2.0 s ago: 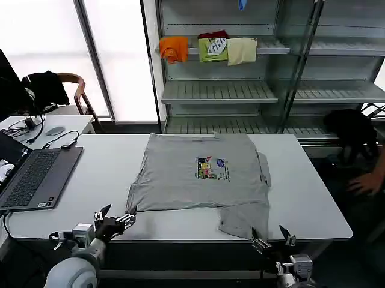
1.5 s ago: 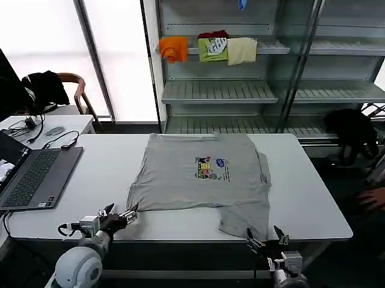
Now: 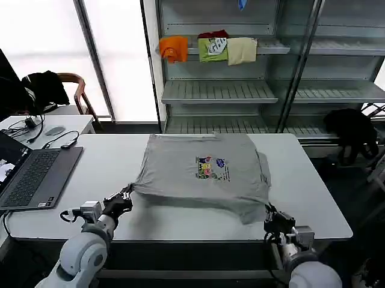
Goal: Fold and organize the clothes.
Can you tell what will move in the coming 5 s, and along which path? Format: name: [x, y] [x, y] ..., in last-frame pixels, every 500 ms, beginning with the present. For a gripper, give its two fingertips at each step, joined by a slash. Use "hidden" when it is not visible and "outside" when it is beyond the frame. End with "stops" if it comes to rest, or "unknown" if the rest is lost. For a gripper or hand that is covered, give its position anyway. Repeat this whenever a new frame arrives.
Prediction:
grey printed polo shirt: [204, 170] [203, 166] [203, 161] stops
robot's left gripper: [133, 180]/[133, 180] [141, 159]/[141, 159] [133, 158]/[148, 156] [128, 157]/[147, 155] [125, 163]/[145, 164] [128, 171]/[148, 173] [129, 175]/[148, 176] [126, 176]/[145, 176] [130, 177]/[144, 177] [139, 180]/[139, 180] [139, 177]/[139, 177]
robot's right gripper: [265, 186]/[265, 186] [258, 159]/[258, 159] [244, 153]/[252, 151] [245, 150]/[265, 145] [256, 149]/[276, 142] [258, 148]/[279, 141] [257, 169]/[277, 165] [252, 177]/[271, 173] [251, 176]/[266, 174] [256, 176]/[261, 175] [260, 172]/[260, 172]

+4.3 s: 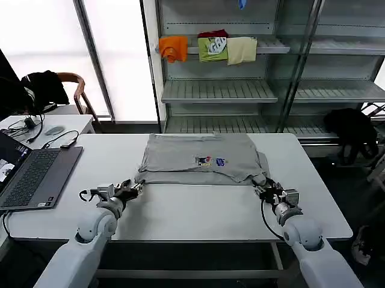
grey printed polo shirt: [203, 160] [203, 160] [202, 162] [197, 171] [194, 186] [192, 196] stops
robot's left gripper: [138, 179]/[138, 179] [139, 179]/[139, 179] [135, 178]/[135, 178] [124, 188]/[124, 188] [115, 214]/[115, 214] [96, 231]/[121, 230] [94, 214]/[120, 213] [112, 179]/[135, 180] [120, 163]/[139, 164] [118, 161]/[137, 161] [125, 166]/[135, 166]
robot's right gripper: [253, 177]/[263, 176] [260, 173]/[260, 173] [259, 175]/[259, 175] [258, 186]/[258, 186] [258, 206]/[258, 206] [250, 227]/[270, 217] [256, 208]/[278, 199] [245, 159]/[264, 153] [226, 142]/[242, 137] [221, 147]/[237, 141] [221, 152]/[233, 147]

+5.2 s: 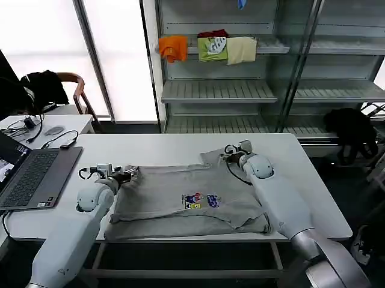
grey printed polo shirt: [191, 199] [189, 197] [188, 195] [188, 195] [188, 200] [187, 205] [188, 209] stops
robot's left gripper: [130, 167]/[131, 167] [132, 168]/[132, 168] [130, 162]/[130, 162] [126, 165]/[126, 165] [120, 175]/[120, 175] [115, 186]/[116, 186] [105, 195]/[126, 195] [102, 199]/[124, 201] [100, 197]/[124, 198] [102, 201]/[125, 196] [117, 202]/[119, 202]
robot's right gripper: [227, 151]/[228, 150] [226, 151]/[226, 151] [223, 140]/[223, 140] [227, 144]/[227, 144] [235, 160]/[235, 160] [237, 175]/[237, 175] [229, 192]/[247, 183] [243, 191]/[264, 185] [251, 178]/[274, 173] [252, 177]/[275, 172] [254, 176]/[277, 170]

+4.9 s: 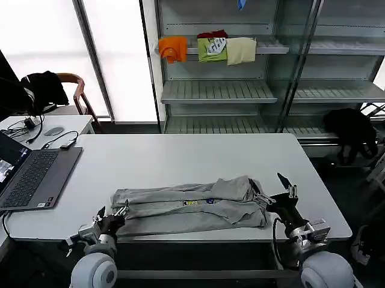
grey printed polo shirt: [188, 209] [189, 209] [185, 206] [147, 199] [140, 196] [158, 197] [162, 199] stops
robot's left gripper: [116, 202]/[119, 201] [121, 204]/[122, 204] [121, 193]/[121, 193] [73, 178]/[73, 178] [91, 163]/[91, 163] [162, 171]/[163, 171] [181, 179]/[202, 181] [174, 158]/[196, 162] [123, 186]/[145, 186] [125, 198]/[145, 197] [134, 194]/[143, 193]
robot's right gripper: [252, 176]/[275, 170] [261, 174]/[285, 169] [267, 171]/[291, 167] [268, 168]/[292, 163] [268, 168]/[293, 163] [267, 168]/[291, 163] [265, 168]/[289, 163] stops

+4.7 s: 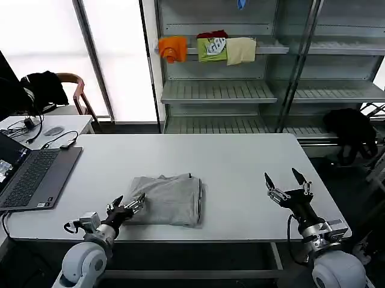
grey printed polo shirt: [162, 200] [163, 200] [163, 200] [109, 184] [118, 180] [144, 179] [157, 180] [161, 181] [165, 182] [167, 182] [170, 181]
robot's left gripper: [125, 195]/[144, 193] [140, 195]/[140, 195] [139, 192]/[139, 192] [94, 170]/[94, 170] [99, 158]/[99, 158] [157, 168]/[175, 178] [167, 134]/[189, 144] [142, 143]/[167, 151] [136, 165]/[160, 172] [136, 171]/[160, 178] [137, 176]/[162, 183]
robot's right gripper: [266, 170]/[290, 165] [263, 169]/[287, 165] [260, 168]/[284, 163] [260, 163]/[284, 159] [259, 164]/[283, 159] [257, 164]/[280, 159] [250, 165]/[273, 160] [226, 164]/[246, 160] [196, 171]/[208, 169] [192, 174]/[192, 174] [191, 174]/[191, 174]

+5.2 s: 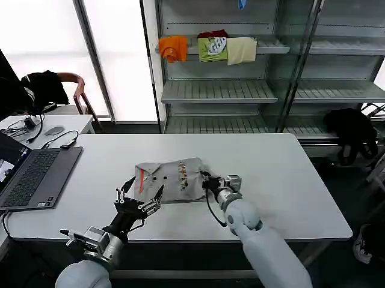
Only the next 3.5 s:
grey printed polo shirt: [171, 181] [194, 184] stops
robot's left gripper: [138, 177]/[162, 184] [141, 184]/[164, 191] [129, 191]/[152, 196] [107, 190]/[132, 193] [101, 189]/[127, 192] [100, 193]/[125, 195] stops
robot's right gripper: [199, 169]/[199, 169] [224, 171]/[242, 170] [279, 171]/[302, 170] [310, 187]/[339, 187] [315, 193]/[345, 194] [310, 193]/[340, 194] [304, 193]/[334, 193] [303, 193]/[331, 193]

